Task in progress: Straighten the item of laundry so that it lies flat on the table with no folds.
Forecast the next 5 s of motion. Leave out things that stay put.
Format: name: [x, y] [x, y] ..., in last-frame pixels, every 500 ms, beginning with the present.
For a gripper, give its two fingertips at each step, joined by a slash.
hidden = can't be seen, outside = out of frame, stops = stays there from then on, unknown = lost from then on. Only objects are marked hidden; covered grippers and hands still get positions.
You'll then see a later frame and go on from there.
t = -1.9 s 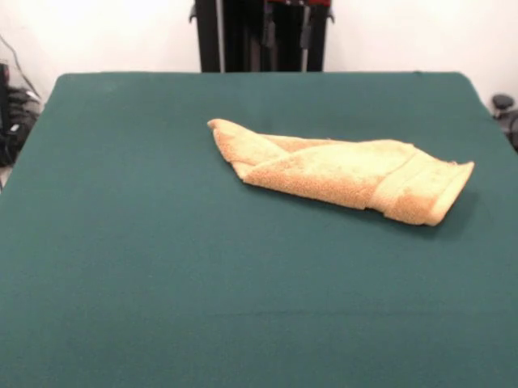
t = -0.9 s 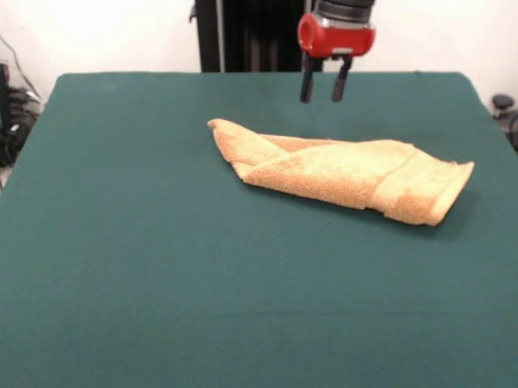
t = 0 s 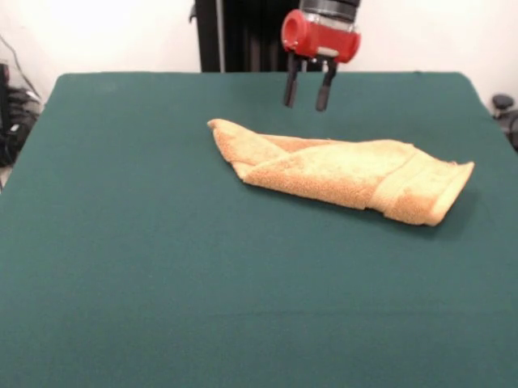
orange towel: [348, 172] [348, 172] [349, 173] [350, 173] [350, 173] [350, 173] [354, 174] [358, 177] [359, 177] [359, 179] [359, 185]
gripper: [318, 110]/[295, 107] [309, 121]/[285, 118] [298, 144]/[273, 144] [304, 147]/[280, 147] [304, 147]/[280, 147] [304, 147]/[280, 147] [313, 148]/[289, 149] [320, 152]/[297, 152] [320, 152]/[297, 153] [320, 153]/[296, 153] [318, 164]/[294, 164]

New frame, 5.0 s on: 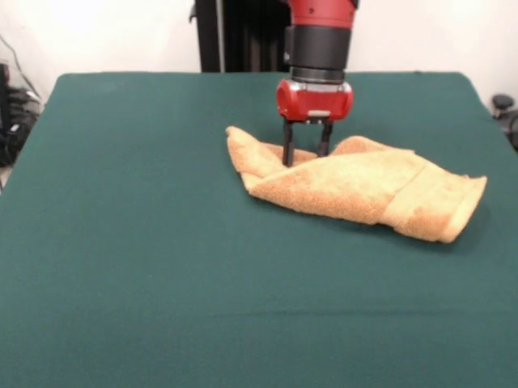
orange towel: [359, 185] [367, 203] [366, 205] [367, 205] [368, 205] [368, 205] [367, 206] [366, 206] [366, 206] [372, 208] [371, 231]
gripper: [318, 163]/[294, 163] [325, 189]/[299, 189] [325, 196]/[297, 196] [327, 197]/[299, 197] [328, 197]/[300, 197] [313, 198]/[313, 198] [313, 199]/[313, 199] [320, 188]/[317, 188] [337, 187]/[307, 185] [343, 189]/[312, 187] [359, 194]/[325, 192]

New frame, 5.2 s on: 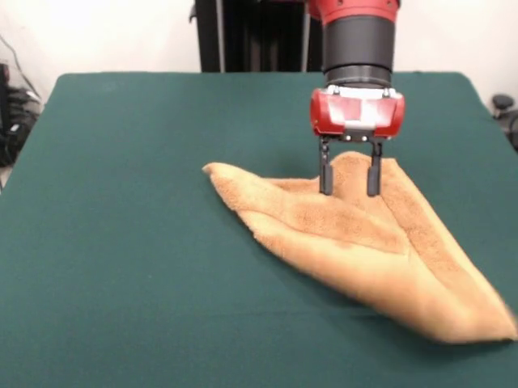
gripper: [372, 195]/[337, 194] [370, 202]/[337, 202] [372, 210]/[342, 213] [374, 213]/[344, 217] [421, 190]/[392, 193] [440, 175]/[412, 176] [456, 170]/[428, 169] [429, 182]/[400, 181] [397, 196]/[368, 198] [367, 218]/[340, 225] [377, 223]/[350, 233]

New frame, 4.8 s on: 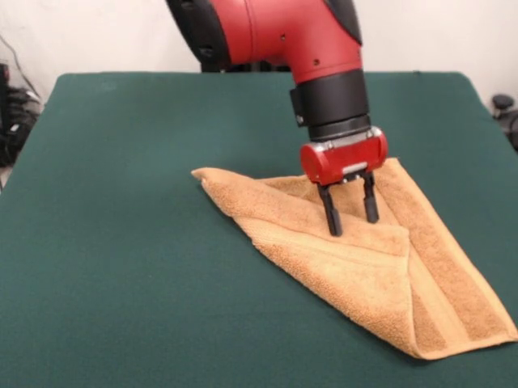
gripper: [371, 222]/[344, 231] [383, 222]/[356, 233] [399, 218]/[374, 229] [413, 218]/[413, 218] [442, 209]/[442, 209] [425, 211]/[425, 211] [406, 207]/[406, 207] [415, 205]/[391, 207] [422, 206]/[398, 209] [437, 212]/[415, 215] [393, 233]/[371, 240]

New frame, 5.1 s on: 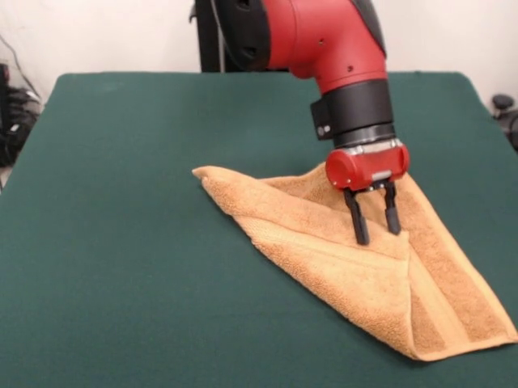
orange towel: [370, 246] [371, 245] [372, 244] [371, 245] [365, 247] [345, 244] [336, 237] [345, 252] stops
gripper: [395, 234]/[372, 241] [399, 233]/[378, 241] [393, 236]/[393, 236] [393, 236]/[393, 236] [378, 241]/[378, 241] [285, 242]/[285, 242] [250, 245]/[250, 245] [277, 245]/[263, 248] [280, 244]/[245, 252] [284, 243]/[249, 252] [302, 246]/[268, 257]

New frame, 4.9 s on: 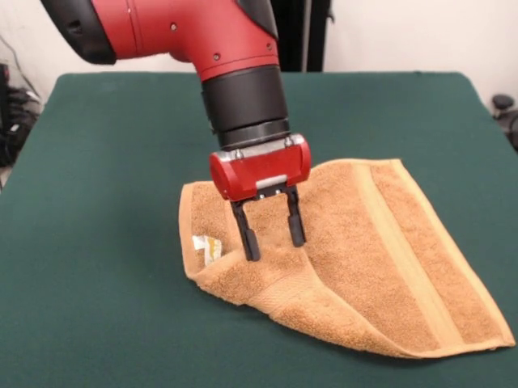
gripper: [295, 244]/[261, 255] [330, 245]/[299, 259] [357, 240]/[329, 256] [361, 240]/[333, 256] [376, 241]/[353, 256] [415, 240]/[398, 254] [402, 239]/[386, 251] [435, 222]/[422, 231] [409, 227]/[395, 236] [326, 246]/[300, 257] [330, 239]/[307, 250]

